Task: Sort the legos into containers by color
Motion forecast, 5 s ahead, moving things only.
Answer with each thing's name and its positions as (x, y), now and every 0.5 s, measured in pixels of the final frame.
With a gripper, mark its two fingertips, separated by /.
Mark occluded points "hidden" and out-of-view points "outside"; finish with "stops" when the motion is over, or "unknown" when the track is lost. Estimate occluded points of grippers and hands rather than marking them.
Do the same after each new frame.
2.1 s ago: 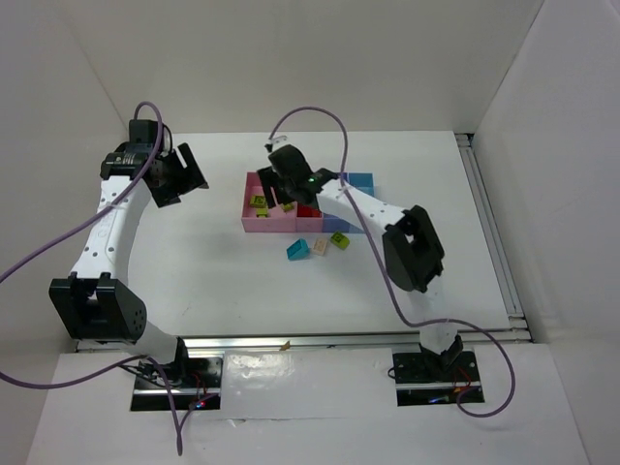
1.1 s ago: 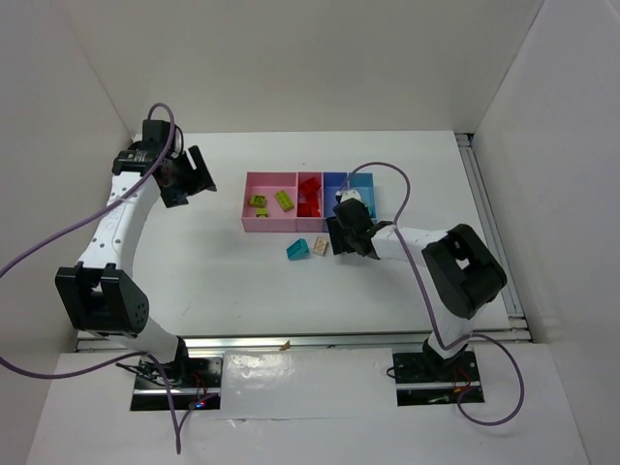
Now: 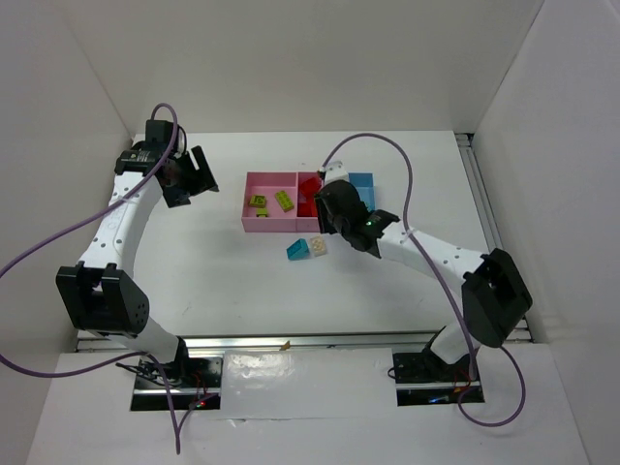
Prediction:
beige lego brick: (318, 246) (318, 246) (318, 246) hidden hidden hidden hidden hidden (335, 197) stops
robot's left gripper: (190, 201)/(215, 189) (189, 201)/(215, 189) (191, 204)/(218, 193) (200, 206)/(226, 196) (199, 206)/(225, 196) (205, 206)/(231, 197) (247, 225)/(272, 225) (272, 240)/(298, 243) (283, 242)/(308, 242) (282, 244)/(304, 245) (280, 246)/(299, 247)
robot's right gripper: (321, 217)/(332, 214) (281, 191)/(292, 187) (297, 210)/(315, 204) (316, 254)/(335, 249) (313, 251)/(325, 246) (324, 216)/(335, 213) (332, 200)/(342, 199) (335, 193)/(358, 192) (364, 189)/(388, 191) (366, 191)/(390, 192) (364, 194)/(388, 196)

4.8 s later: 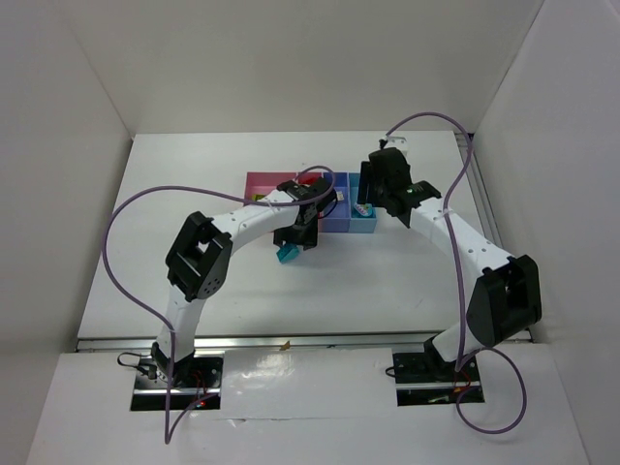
large teal lego piece: (288, 252) (287, 251) (299, 237) (304, 210) (302, 210) (301, 209) (301, 211) (301, 211) (303, 211) (316, 199) (327, 199)
robot's left gripper: (281, 246)/(302, 247) (282, 247)/(295, 248) (296, 228)/(304, 228) (298, 203)/(305, 202) (299, 203)/(305, 202) (299, 203)/(305, 201) (297, 201)/(303, 200) (287, 208)/(293, 206) (289, 207)/(296, 206) (315, 191)/(321, 190) (325, 190)/(331, 189)
robot's right gripper: (365, 194)/(389, 195) (364, 196)/(387, 198) (359, 205)/(383, 206) (343, 216)/(362, 212) (304, 215)/(323, 202) (303, 213)/(317, 204) (302, 210)/(310, 205) (317, 212)/(327, 207) (354, 191)/(365, 191) (358, 183)/(371, 185) (376, 179)/(396, 183)

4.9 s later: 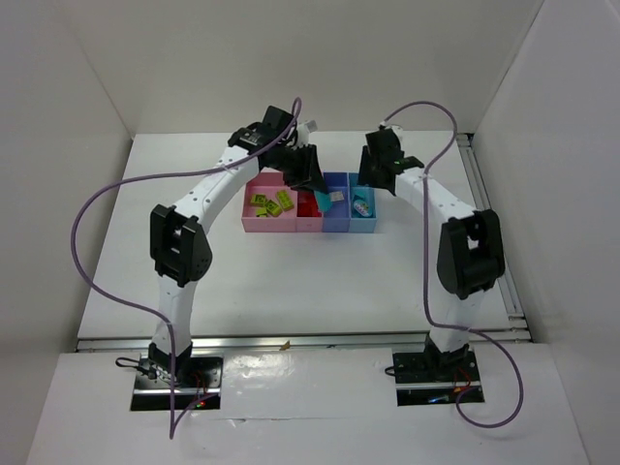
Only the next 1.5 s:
large teal lego piece: (323, 201) (352, 191) (366, 194) (366, 197)
robot's left gripper: (321, 193)/(327, 192) (357, 182)/(362, 180) (353, 182)/(373, 175) (321, 150)/(343, 149)
robot's right gripper: (367, 179)/(386, 182) (412, 177)/(434, 186) (412, 185)/(441, 197) (419, 185)/(449, 201)

